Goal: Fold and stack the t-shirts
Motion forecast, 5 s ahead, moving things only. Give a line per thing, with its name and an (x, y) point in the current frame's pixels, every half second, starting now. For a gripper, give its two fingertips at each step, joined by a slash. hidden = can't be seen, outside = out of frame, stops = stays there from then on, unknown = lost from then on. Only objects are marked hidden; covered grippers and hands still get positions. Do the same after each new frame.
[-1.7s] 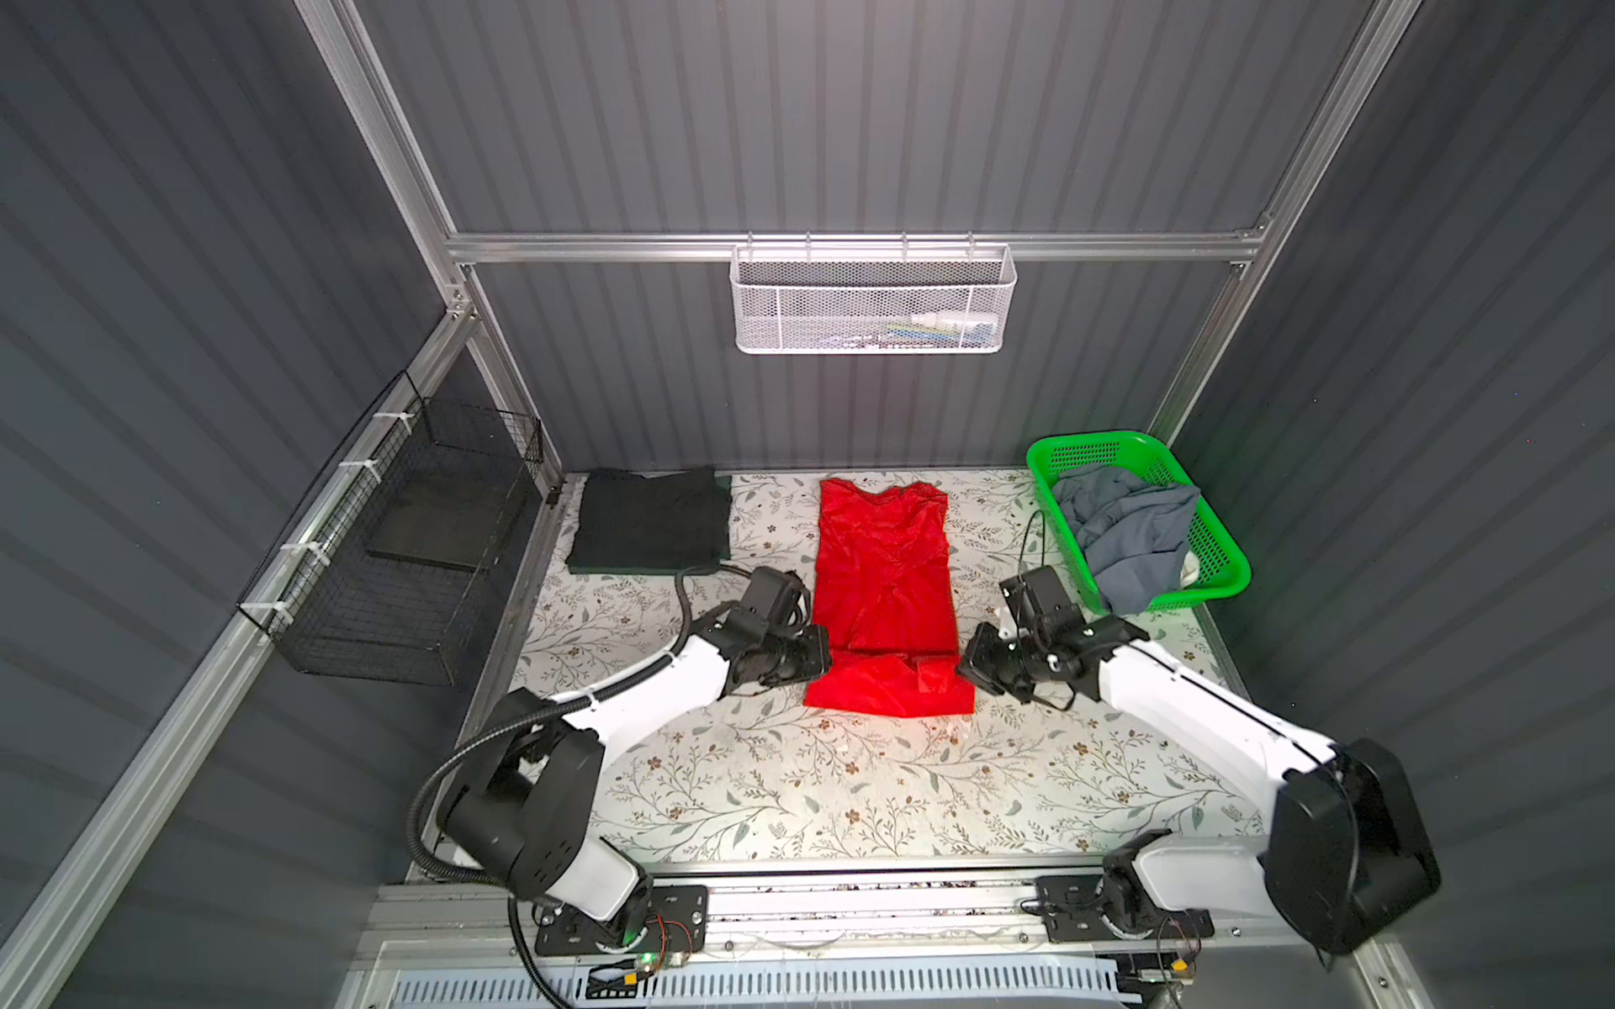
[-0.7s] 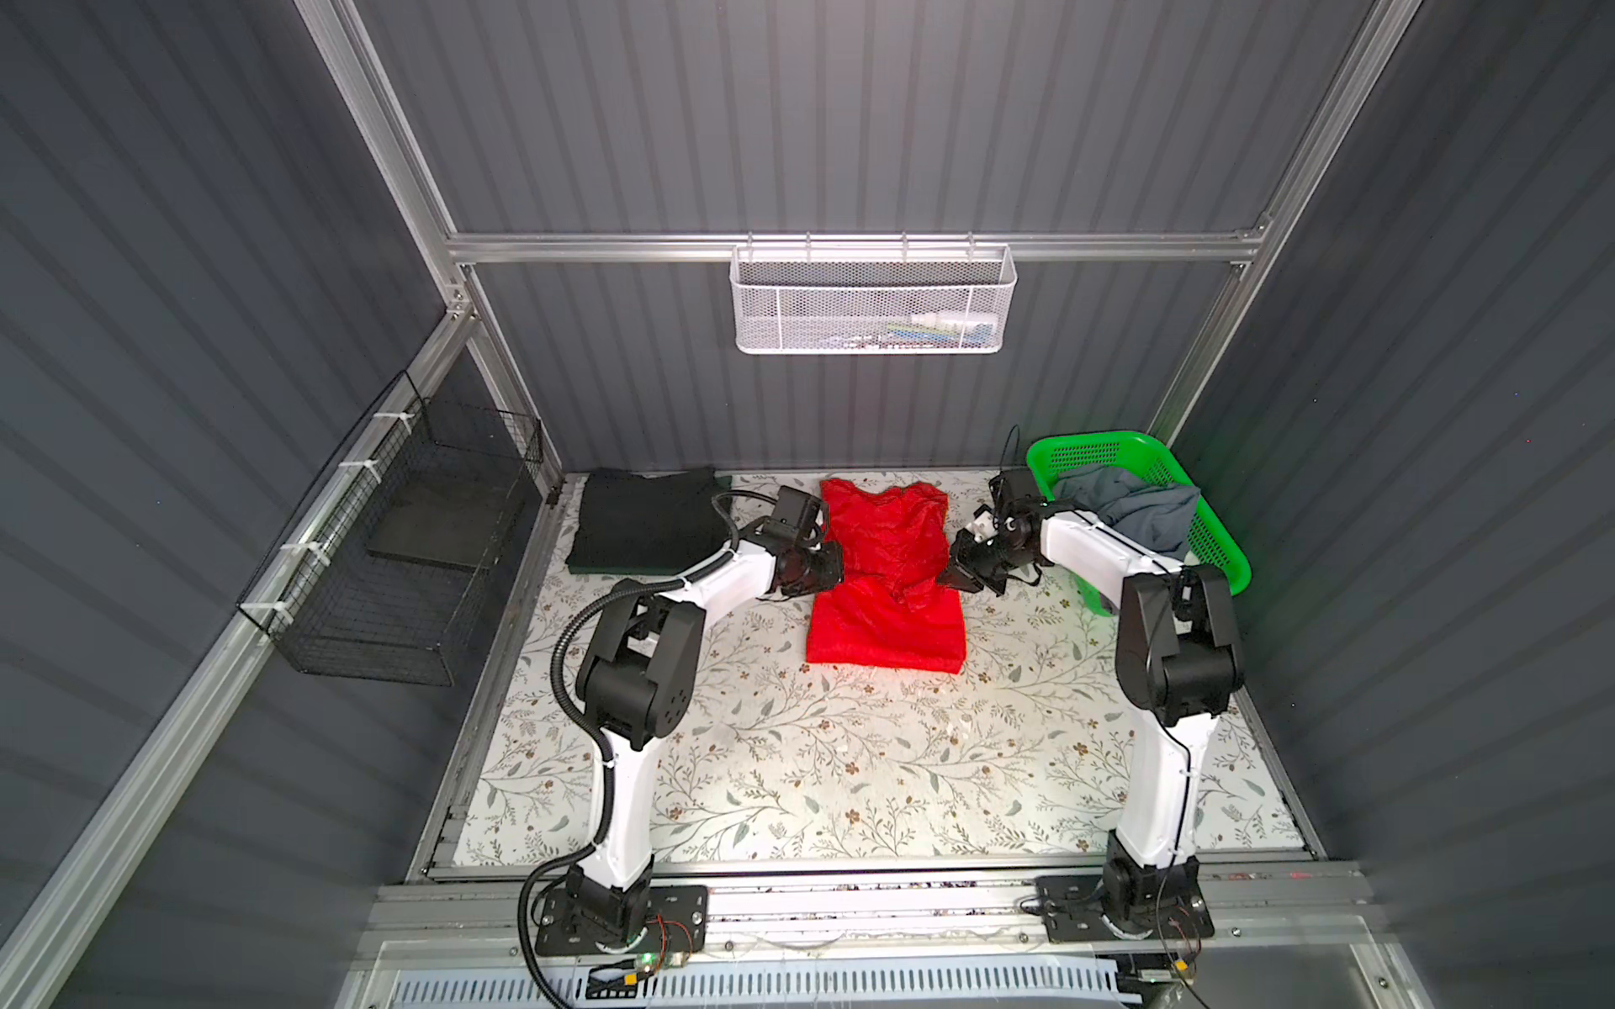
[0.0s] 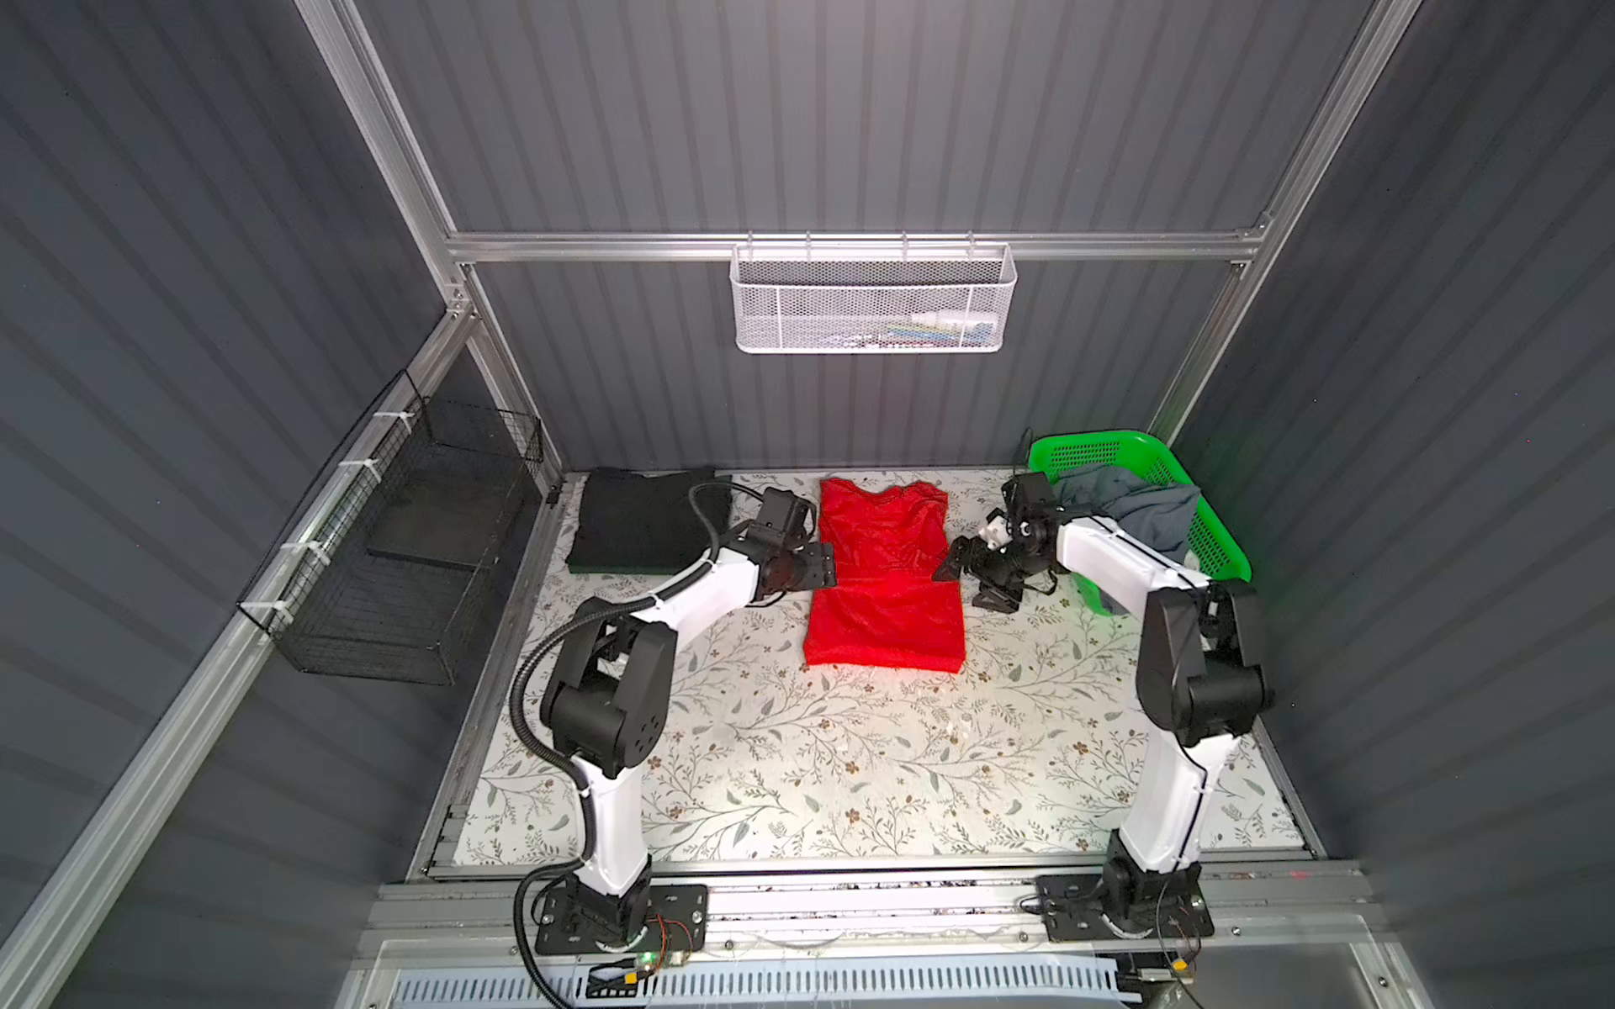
red t-shirt: (886, 580) (886, 578) (886, 578) (886, 578) (886, 579) (890, 583) (899, 591) (892, 610) (880, 631) stops
robot's left gripper: (788, 574)/(831, 569) (759, 638)/(810, 632) (778, 648)/(823, 638) (782, 653)/(825, 643) (795, 651)/(827, 643) (828, 649)/(829, 648) (829, 644)/(830, 644) (828, 659)/(829, 658) (821, 708)/(822, 708) (799, 687)/(800, 687) (803, 654)/(804, 653)
robot's right gripper: (935, 579)/(971, 601) (945, 655)/(982, 679) (931, 655)/(963, 677) (930, 652)/(958, 672) (932, 653)/(953, 667) (944, 662)/(946, 664) (959, 672)/(960, 673) (957, 682)/(959, 682) (954, 720)/(955, 721) (936, 672)/(938, 673) (939, 645)/(941, 646)

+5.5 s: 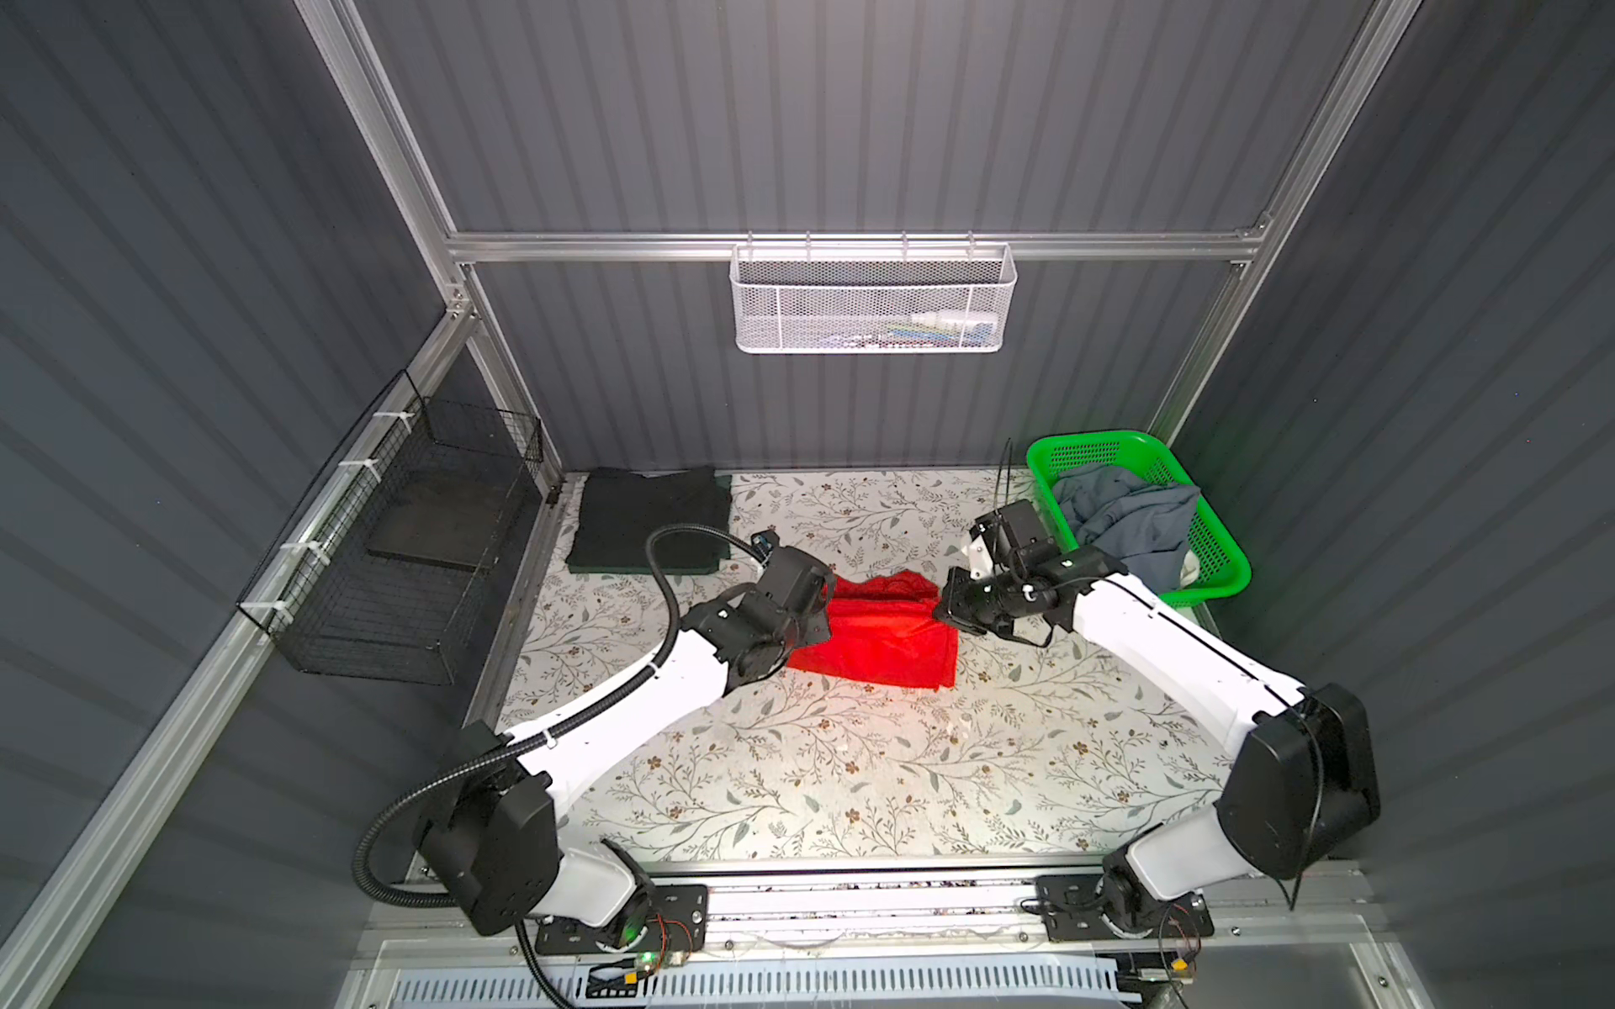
red t-shirt: (873, 631) (871, 621) (871, 613) (869, 610) (868, 607) (868, 605) (865, 600) (843, 555) (790, 537) (737, 509) (689, 488)
robot's left gripper: (801, 610)/(802, 610) (810, 572)/(811, 572) (807, 553)/(824, 549) (763, 542)/(820, 535) (779, 592)/(824, 584) (782, 599)/(816, 587) (814, 586)/(815, 585) (797, 509)/(799, 510) (743, 478)/(744, 479) (693, 435)/(695, 436) (633, 434)/(635, 434)
robot's right gripper: (935, 614)/(937, 614) (927, 580)/(928, 581) (913, 563)/(939, 578) (932, 565)/(979, 583) (947, 602)/(995, 624) (958, 616)/(1005, 642) (956, 618)/(1003, 643) (956, 626)/(1004, 652) (950, 634)/(995, 658) (946, 639)/(991, 665) (942, 645)/(986, 672)

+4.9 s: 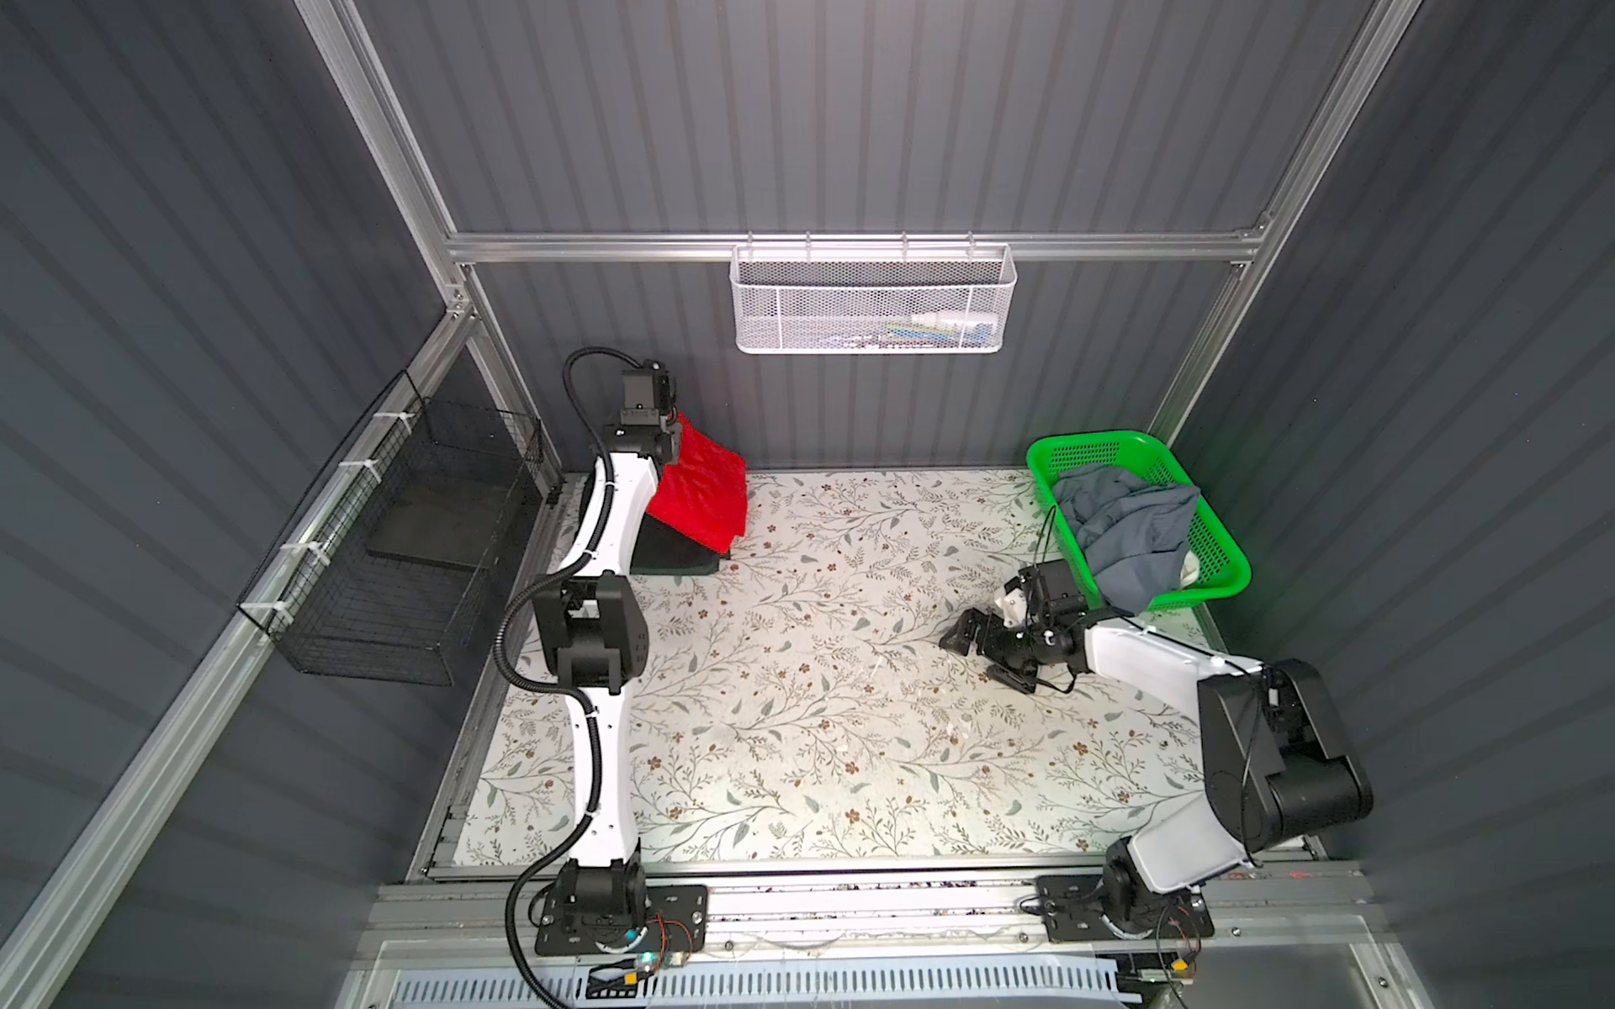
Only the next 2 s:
red t-shirt: (694, 487) (667, 493) (651, 497) stops
robot's left gripper: (639, 433)/(641, 433) (613, 438)/(615, 439) (556, 455)/(611, 460) (617, 498)/(675, 498) (602, 617)/(664, 607)
robot's right gripper: (943, 644)/(986, 671) (942, 646)/(984, 672) (944, 650)/(987, 675) (974, 621)/(1025, 641) (1068, 599)/(1131, 622)

